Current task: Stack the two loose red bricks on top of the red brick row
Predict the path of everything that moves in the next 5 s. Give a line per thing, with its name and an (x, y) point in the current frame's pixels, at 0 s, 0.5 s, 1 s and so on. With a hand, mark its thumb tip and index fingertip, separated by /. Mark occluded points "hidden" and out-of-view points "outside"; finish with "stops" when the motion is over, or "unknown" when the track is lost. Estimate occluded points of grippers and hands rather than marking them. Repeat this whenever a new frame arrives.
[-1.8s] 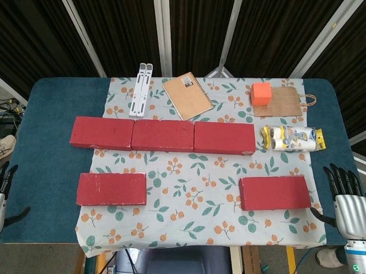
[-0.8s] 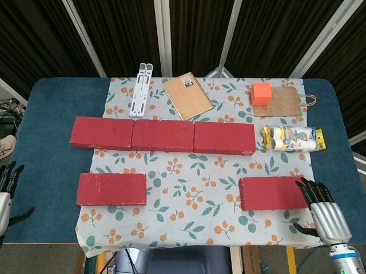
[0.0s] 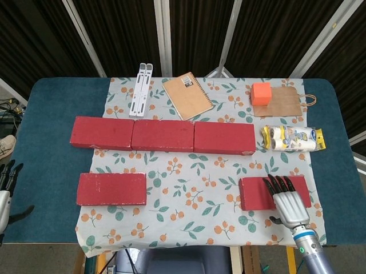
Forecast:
red brick: (275, 193) (275, 193) (275, 193) (274, 192) (275, 193) (279, 176) (262, 143) (230, 126) (211, 125) (204, 130) (203, 131)
left robot hand: (34, 206)/(23, 164) (34, 206)/(24, 164) (35, 206)/(24, 164) (35, 205)/(24, 164) (35, 206)/(26, 164) (33, 204)/(23, 163) (33, 198)/(21, 158) (33, 195)/(21, 155) (29, 193)/(16, 154) (26, 192)/(12, 153) (26, 192)/(12, 153)
right robot hand: (270, 217)/(263, 179) (272, 214)/(261, 176) (272, 211)/(258, 174) (266, 209)/(252, 172) (265, 209)/(252, 172) (269, 194)/(257, 155) (251, 161)/(238, 120) (220, 143)/(206, 104) (201, 141)/(187, 104) (195, 144)/(181, 109) (194, 146)/(180, 111)

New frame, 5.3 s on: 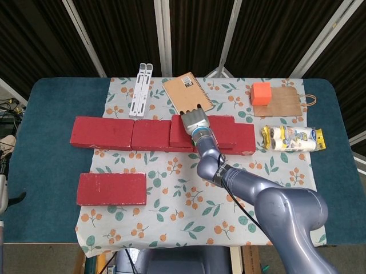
left robot hand: (26, 192)/(12, 153) (26, 192)/(13, 153) (27, 192)/(13, 153) (27, 192)/(13, 153) (27, 192)/(13, 153) (27, 192)/(13, 153) (27, 192)/(13, 153) (28, 192)/(14, 153) (35, 193)/(24, 153) (55, 201)/(52, 160) (72, 204)/(75, 164)
right robot hand: (194, 146)/(181, 112) (195, 146)/(182, 111) (195, 146)/(182, 111) (195, 145)/(182, 111) (194, 147)/(181, 112) (194, 147)/(180, 112) (194, 148)/(180, 112) (201, 147)/(187, 110) (241, 148)/(234, 107) (302, 178)/(313, 133) (314, 197)/(329, 153)

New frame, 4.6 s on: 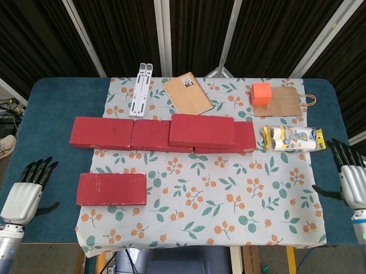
red brick: (112, 189) (112, 189) (112, 188) (114, 186) (114, 184) (114, 177) (126, 154) (129, 140) (131, 128) (136, 128) (138, 129)
left robot hand: (59, 203)/(58, 162) (75, 205)/(79, 164) (92, 206)/(100, 166) (109, 203)/(118, 166) (114, 201)/(123, 165) (115, 194)/(123, 160) (121, 171)/(136, 136) (125, 155)/(141, 122) (129, 142)/(144, 112) (134, 142)/(148, 112) (136, 143)/(150, 112)
right robot hand: (312, 186)/(327, 141) (314, 199)/(330, 156) (317, 210)/(333, 167) (321, 209)/(339, 167) (323, 208)/(343, 167) (323, 209)/(342, 166) (323, 207)/(342, 165) (324, 206)/(343, 165) (325, 205)/(344, 164) (328, 204)/(347, 164) (329, 205)/(349, 164)

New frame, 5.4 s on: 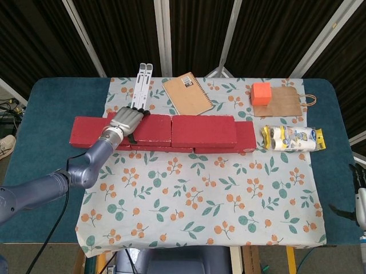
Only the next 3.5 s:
left robot hand: (136, 143)/(150, 113) (138, 143)/(152, 113) (138, 143)/(152, 113) (138, 144)/(152, 112) (138, 144)/(152, 111) (137, 144)/(152, 111) (137, 143)/(152, 110) (121, 151)/(135, 112)

